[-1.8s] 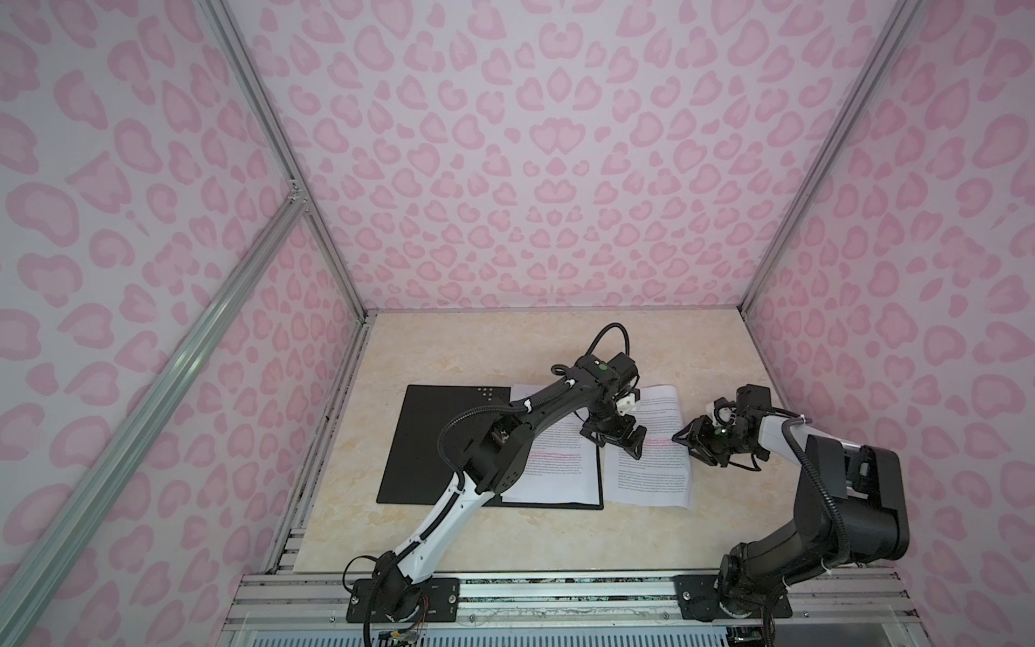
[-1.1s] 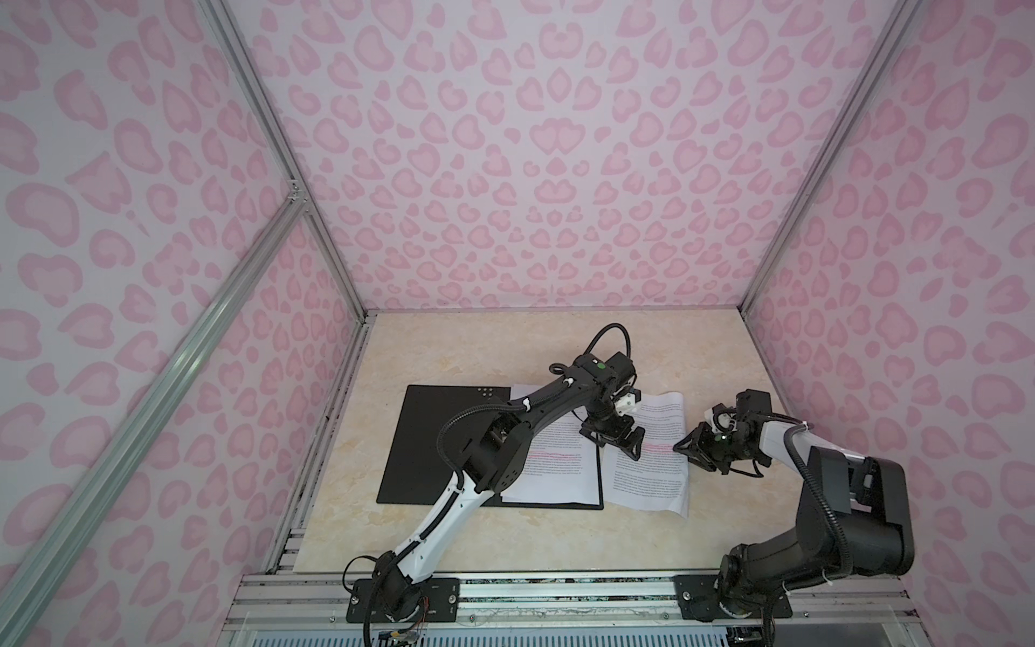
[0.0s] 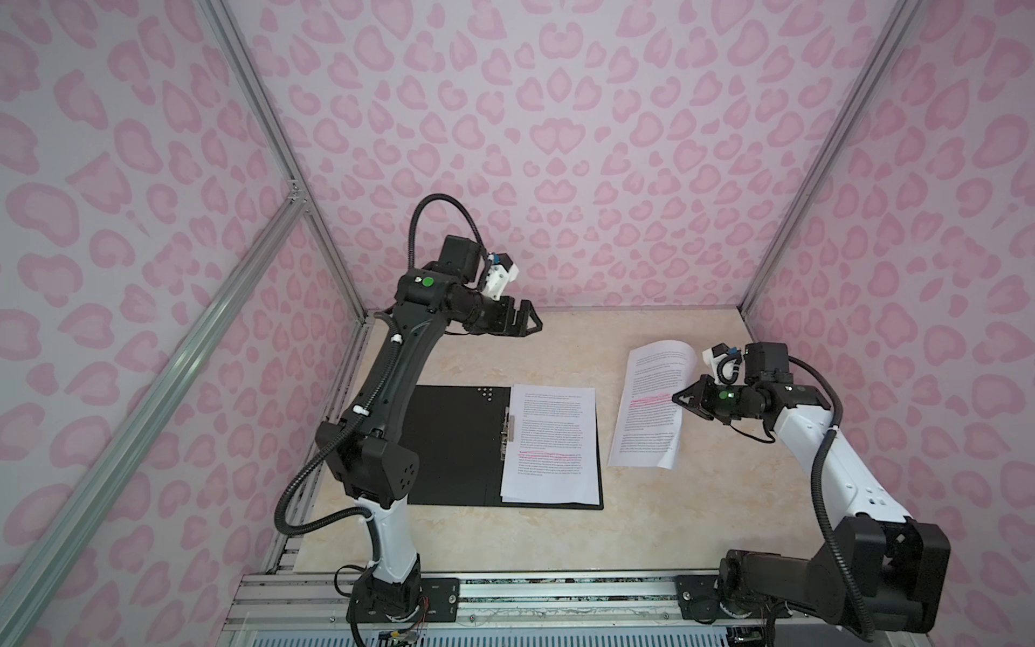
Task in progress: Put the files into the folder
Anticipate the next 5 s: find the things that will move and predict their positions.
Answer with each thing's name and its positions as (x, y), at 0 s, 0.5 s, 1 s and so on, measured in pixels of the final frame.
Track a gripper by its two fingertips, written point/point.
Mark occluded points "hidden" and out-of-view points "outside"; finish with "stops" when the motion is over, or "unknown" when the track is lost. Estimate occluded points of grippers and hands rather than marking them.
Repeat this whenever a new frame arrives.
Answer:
printed paper sheet with pink highlight: (652, 404) (599, 404) (569, 432) (559, 440) (552, 443) stops
robot's left gripper: (506, 326)/(541, 327) (447, 347)/(479, 336) (447, 362)/(479, 350) (450, 368)/(482, 356) (452, 370)/(483, 357) (454, 374)/(484, 361) (453, 374)/(484, 361) (452, 371)/(483, 368) (462, 401)/(493, 409) (459, 412)/(491, 424) (444, 424)/(479, 439)
robot's right gripper: (673, 398)/(674, 398) (627, 386)/(628, 387) (592, 423)/(595, 424) (588, 432)/(598, 435) (592, 440)/(599, 441) (586, 450)/(588, 450) (583, 445)/(587, 445) (587, 449)/(590, 449) (572, 479)/(574, 479) (564, 485)/(566, 485) (560, 415)/(564, 415)

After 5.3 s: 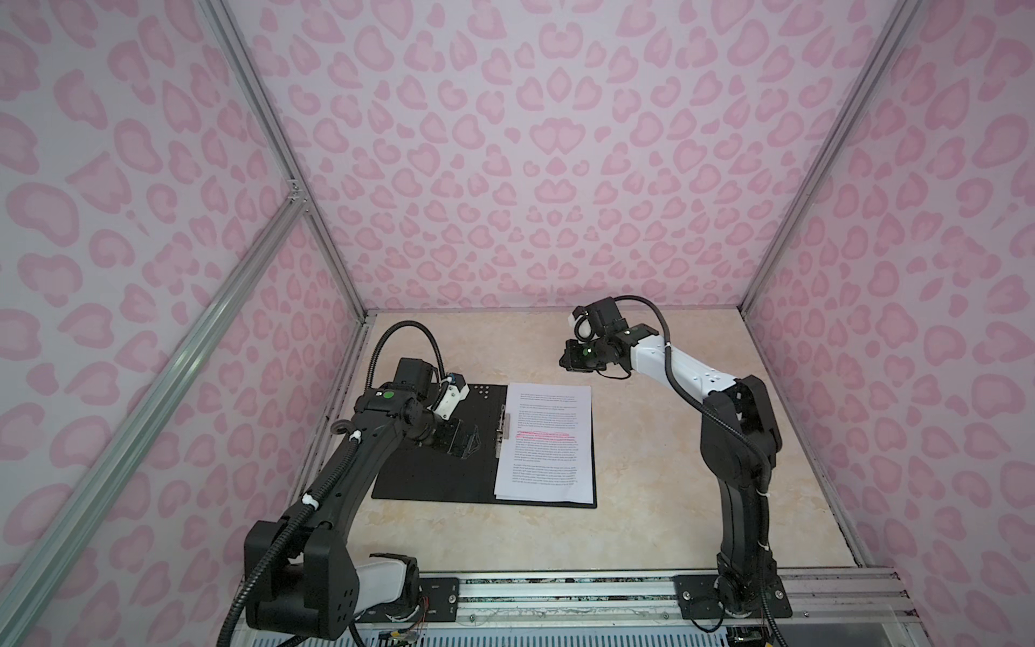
robot's left gripper: (442, 435)/(477, 445) (443, 426)/(480, 428) (450, 437)/(484, 433) (457, 435)/(488, 428) (459, 433)/(490, 426) (451, 422)/(483, 414) (378, 421)/(418, 409) (368, 447)/(406, 432) (379, 467)/(415, 450) stops
robot's right gripper: (559, 363)/(562, 363) (538, 366)/(540, 367) (532, 376)/(535, 376) (526, 380)/(528, 380) (522, 383)/(524, 383) (526, 367)/(530, 367) (549, 375)/(554, 375) (563, 409)/(568, 410) (555, 410)/(560, 411) (556, 419)/(562, 419) (554, 421)/(559, 421)

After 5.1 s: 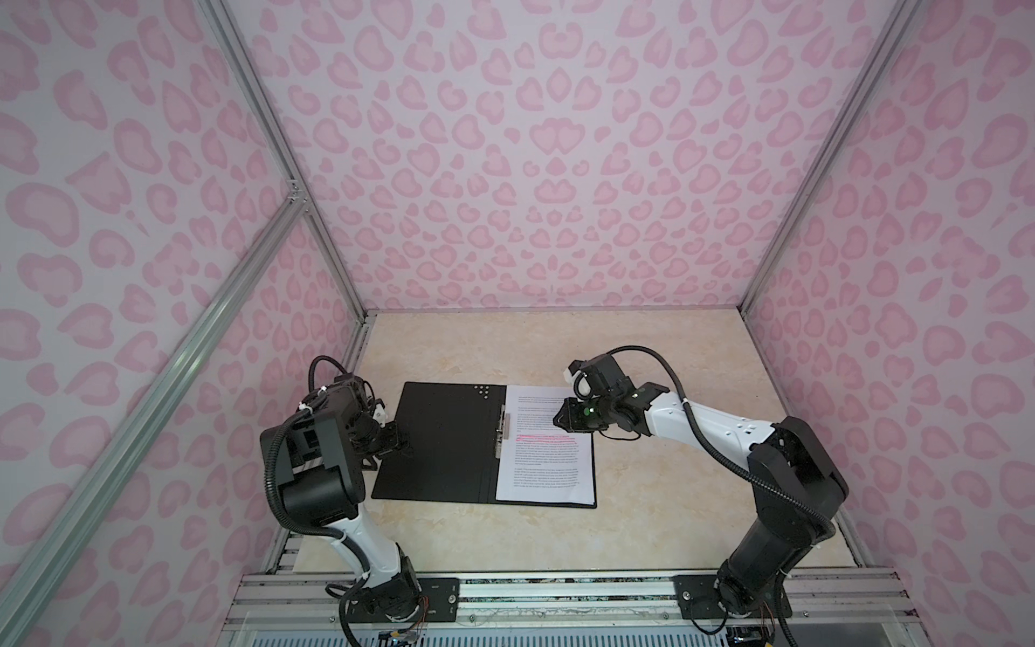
printed paper sheet with pink highlight: (547, 443) (559, 437) stops
robot's left gripper: (378, 468)/(413, 455) (390, 475)/(422, 463) (400, 466)/(431, 455) (412, 428)/(442, 426) (432, 436)/(462, 441) stops
robot's right gripper: (553, 422)/(559, 422) (553, 423)/(558, 423) (551, 417)/(556, 417) (533, 391)/(538, 390) (518, 387)/(523, 386) (510, 387)/(515, 386) (510, 395)/(515, 394) stops

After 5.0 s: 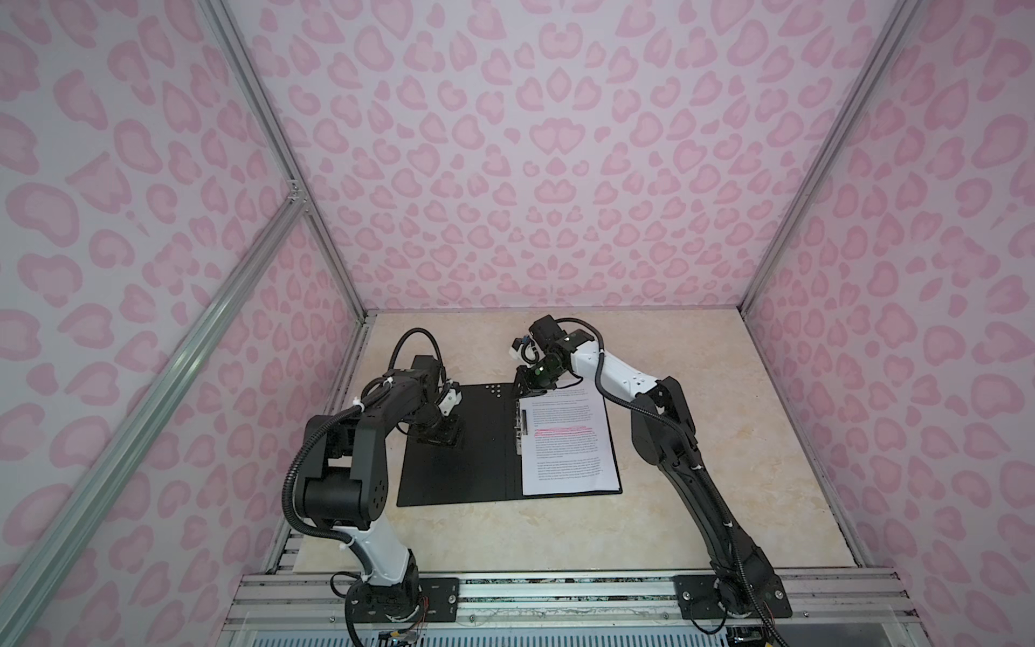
robot's left gripper: (435, 442)/(463, 447) (434, 444)/(461, 450) (434, 445)/(461, 451) (437, 447)/(464, 453) (439, 449)/(466, 454) (439, 448)/(466, 453) (441, 445)/(468, 449) (432, 418)/(466, 427) (416, 405)/(455, 413) (421, 404)/(459, 409) (424, 416)/(460, 425)
robot's right gripper: (510, 397)/(514, 396) (511, 393)/(516, 393) (514, 394)/(518, 394) (512, 401)/(517, 401) (510, 401)/(514, 401) (507, 399)/(511, 399) (511, 412)/(515, 411) (514, 416)/(519, 413) (533, 396)/(541, 392) (539, 391)/(573, 382) (542, 403)/(579, 394)

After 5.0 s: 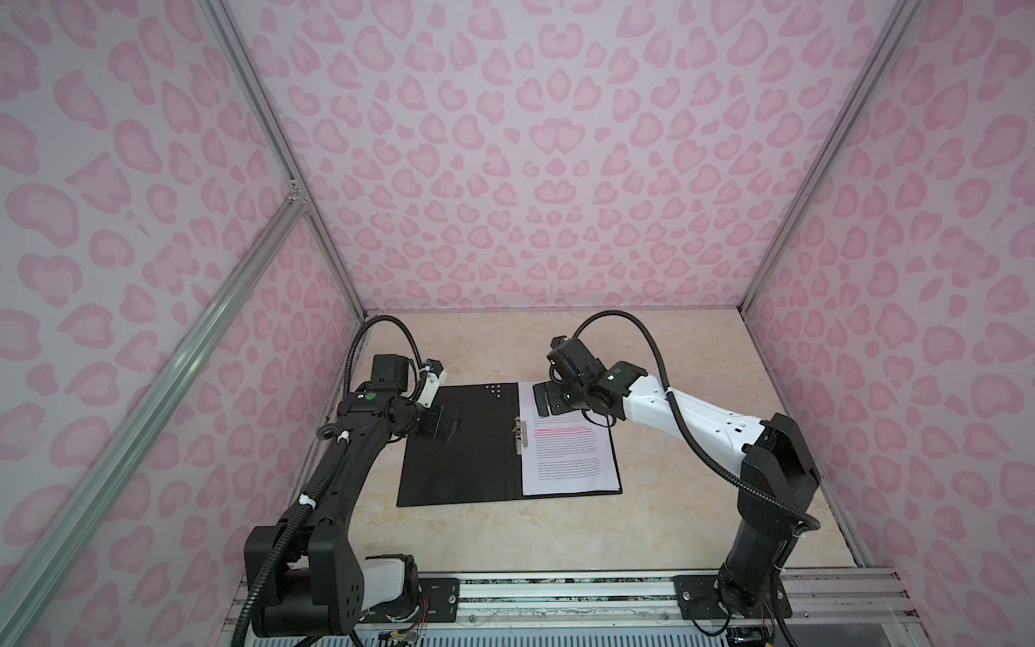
robot's left gripper: (423, 416)/(460, 425) (427, 425)/(460, 431) (427, 430)/(458, 437) (428, 434)/(458, 441) stops
robot's right gripper: (539, 399)/(577, 390) (517, 404)/(533, 398) (506, 424)/(513, 419) (509, 430)/(513, 427) (509, 429)/(513, 426) (510, 429)/(513, 427) (509, 429)/(512, 426) (511, 433)/(514, 430) (513, 436)/(516, 434) stops

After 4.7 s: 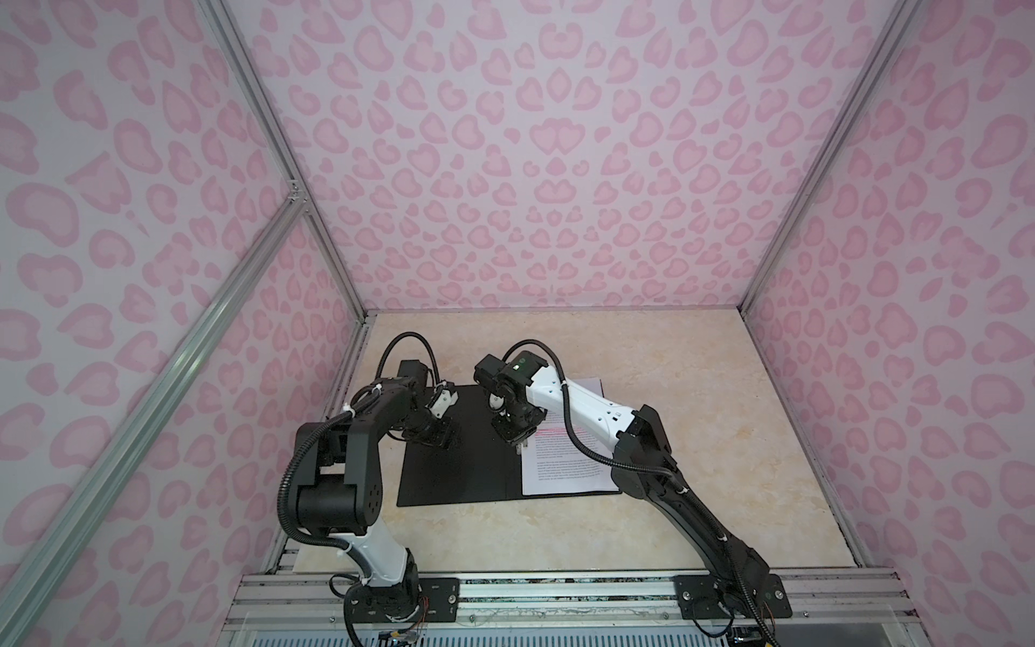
robot's left gripper: (432, 441)/(459, 447) (433, 441)/(459, 447) (433, 441)/(459, 447) (434, 441)/(459, 447) (433, 441)/(459, 447) (433, 441)/(459, 446) (433, 439)/(459, 445) (433, 438)/(459, 443) (431, 433)/(459, 439) (413, 413)/(449, 418) (403, 430)/(438, 426)
robot's right gripper: (517, 441)/(519, 439) (518, 444)/(520, 442) (519, 444)/(520, 443) (521, 446)/(522, 445) (522, 446)/(523, 446) (524, 447)/(524, 447) (522, 446)/(523, 445) (521, 441)/(521, 440) (513, 426)/(516, 424) (551, 389)/(562, 385) (600, 406)/(611, 406)

